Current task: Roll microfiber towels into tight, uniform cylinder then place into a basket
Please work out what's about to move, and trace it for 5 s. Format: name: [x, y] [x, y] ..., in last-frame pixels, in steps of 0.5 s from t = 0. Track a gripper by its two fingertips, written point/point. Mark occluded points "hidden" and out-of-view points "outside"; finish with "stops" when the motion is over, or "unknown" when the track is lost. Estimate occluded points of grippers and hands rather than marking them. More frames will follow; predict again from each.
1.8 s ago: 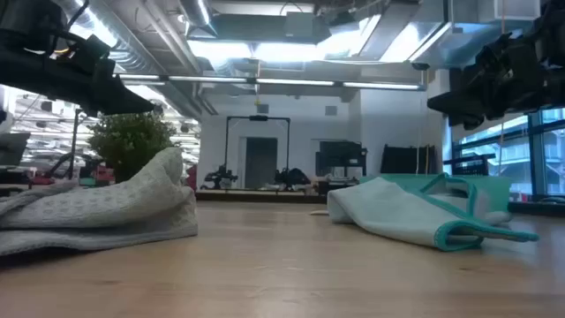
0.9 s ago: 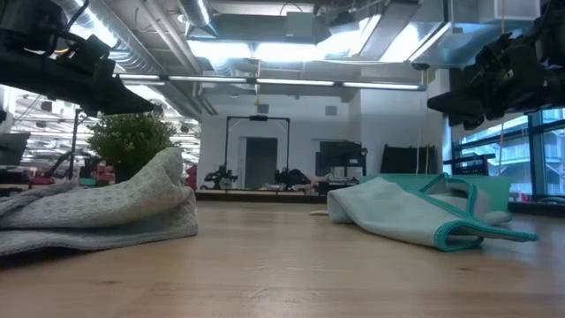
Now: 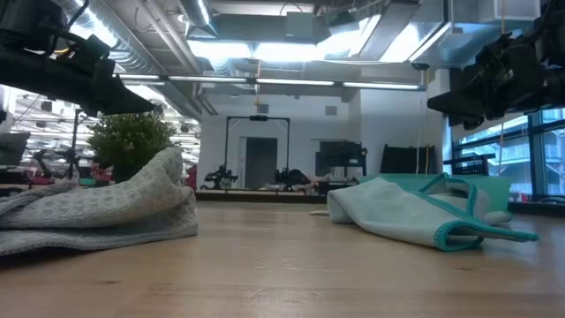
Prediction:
gray waffle-weave towel: [95, 212] [95, 212] [95, 212] [95, 212] [95, 212] [95, 212] [95, 212] [95, 212] [95, 212] [97, 213] [107, 204]
robot's left gripper: [154, 109]/[155, 108] [154, 109]/[155, 108] [157, 90]/[158, 89] [152, 41]/[152, 40] [108, 84]/[108, 84] [69, 123]/[72, 122] [40, 166]/[51, 164] [38, 199]/[48, 197] [39, 212]/[47, 210] [32, 212]/[32, 212] [115, 173]/[115, 173]
robot's right gripper: [426, 104]/[426, 105] [425, 95]/[424, 96] [424, 95]/[423, 96] [428, 50]/[427, 50] [414, 29]/[414, 29] [397, 14]/[397, 14] outside outside outside outside outside

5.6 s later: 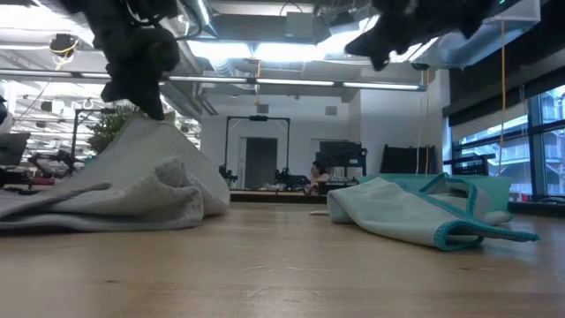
gray waffle-weave towel: [128, 187] [137, 183] [151, 176] [168, 168] [184, 161] [194, 166] [195, 158] [205, 152] [213, 147] [211, 148] [209, 148]
robot's left gripper: [162, 119]/[162, 119] [170, 109]/[170, 109] [197, 97]/[197, 97] [211, 72]/[211, 72] [215, 52]/[215, 52] [219, 74]/[219, 74] [226, 56]/[226, 56] [225, 46]/[225, 46] [218, 31]/[218, 31] [212, 28]/[212, 28] [210, 32]/[210, 32]
robot's right gripper: [341, 51]/[341, 52] [292, 74]/[291, 76] [246, 81]/[244, 88] [229, 79]/[226, 85] [232, 80]/[228, 84] [236, 73]/[231, 77] [245, 69]/[238, 74] [245, 68]/[238, 73] [244, 73]/[237, 79] [251, 114]/[247, 120] [265, 149]/[264, 153]

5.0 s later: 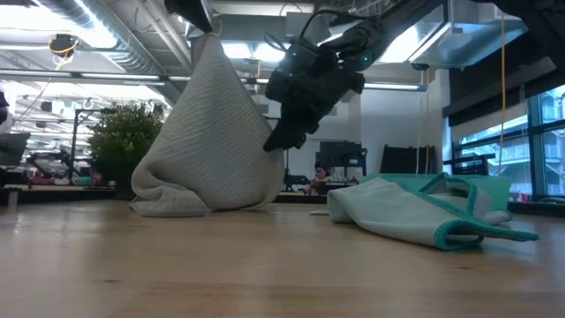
gray waffle-weave towel: [208, 148] [209, 148] [209, 148] [208, 148] [208, 147] [211, 141] [216, 131] [199, 123] [172, 115] [177, 125] [201, 147]
robot's left gripper: [209, 32]/[209, 32] [209, 33]/[209, 33] [209, 32]/[209, 32] [209, 32]/[209, 32] [209, 32]/[209, 32] [189, 23]/[189, 23] [179, 25]/[179, 25] [153, 11]/[153, 11] outside [160, 20]/[160, 20] [182, 54]/[182, 54]
robot's right gripper: [265, 150]/[265, 154] [273, 171]/[274, 176] [271, 190]/[275, 194] [264, 194]/[270, 197] [267, 181]/[268, 181] [290, 104]/[290, 104] [297, 73]/[297, 73] [256, 68]/[256, 68] [250, 56]/[250, 56] [287, 89]/[287, 89] [324, 128]/[324, 128]

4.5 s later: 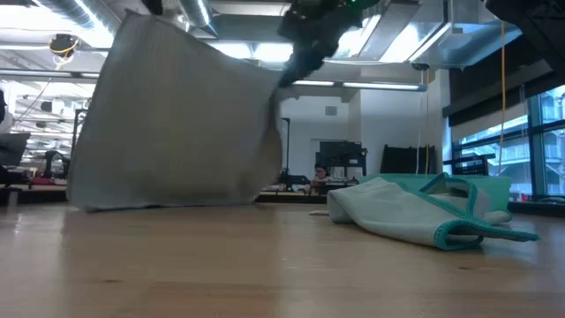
gray waffle-weave towel: [175, 124] [201, 146] [202, 161] [203, 175] [208, 190] [214, 204] [203, 214] [196, 217] [199, 216] stops
robot's left gripper: [159, 17]/[159, 17] [181, 51]/[181, 51] [189, 109]/[189, 109] [194, 117]/[194, 116] [204, 117]/[208, 112] [125, 189]/[130, 190] [52, 210]/[52, 210] [74, 195]/[74, 191] [33, 185]/[35, 183] [29, 199]/[30, 198] [20, 201]/[19, 201]
robot's right gripper: [282, 87]/[282, 87] [323, 125]/[323, 125] [346, 157]/[346, 157] [348, 160]/[346, 162] [346, 151]/[337, 157] [287, 167]/[281, 172] [300, 207]/[299, 208] [291, 194]/[292, 194] [285, 173]/[282, 177] stops

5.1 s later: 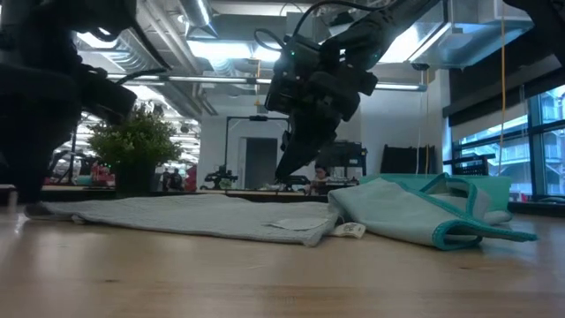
gray waffle-weave towel: [201, 216] [200, 216] [210, 214] [213, 212] [204, 211] [196, 210] [193, 210] stops
robot's left gripper: [33, 201]/[33, 201] [40, 215]/[41, 217] [57, 207]/[57, 207] [98, 182]/[98, 182] [90, 129]/[90, 129] [68, 153]/[68, 153] [70, 157]/[63, 157] [72, 156]/[73, 154] [33, 184]/[39, 185] [39, 208]/[44, 211] [46, 213]/[53, 216]
robot's right gripper: [281, 171]/[278, 175] [280, 170]/[277, 174] [273, 166]/[270, 171] [272, 169]/[270, 173] [270, 168]/[268, 171] stops

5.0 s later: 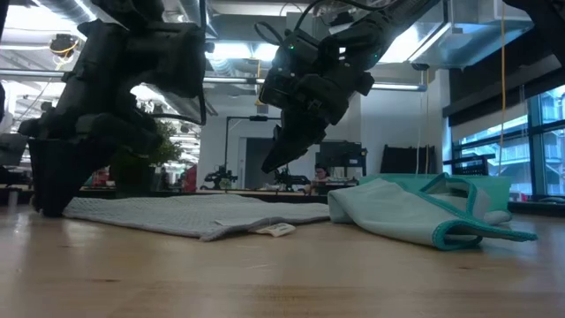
gray waffle-weave towel: [192, 214] [192, 214] [185, 213] [179, 212] [177, 215] [177, 215] [177, 215] stops
robot's left gripper: [46, 213]/[53, 216] [25, 215]/[26, 215] outside outside outside [85, 199]/[89, 201] [68, 213]/[72, 215] [124, 194]/[131, 192] [166, 164]/[173, 164] [211, 177]/[218, 176] [213, 194]/[220, 193]
robot's right gripper: [267, 166]/[265, 169] [265, 164]/[263, 168] [269, 169]/[267, 172] [269, 168]/[266, 172] [272, 158]/[270, 162] [296, 202]/[296, 204] [302, 205]/[304, 205] [301, 190]/[302, 191] [302, 193]/[301, 196] [309, 205]/[309, 206] [307, 204]/[308, 205]

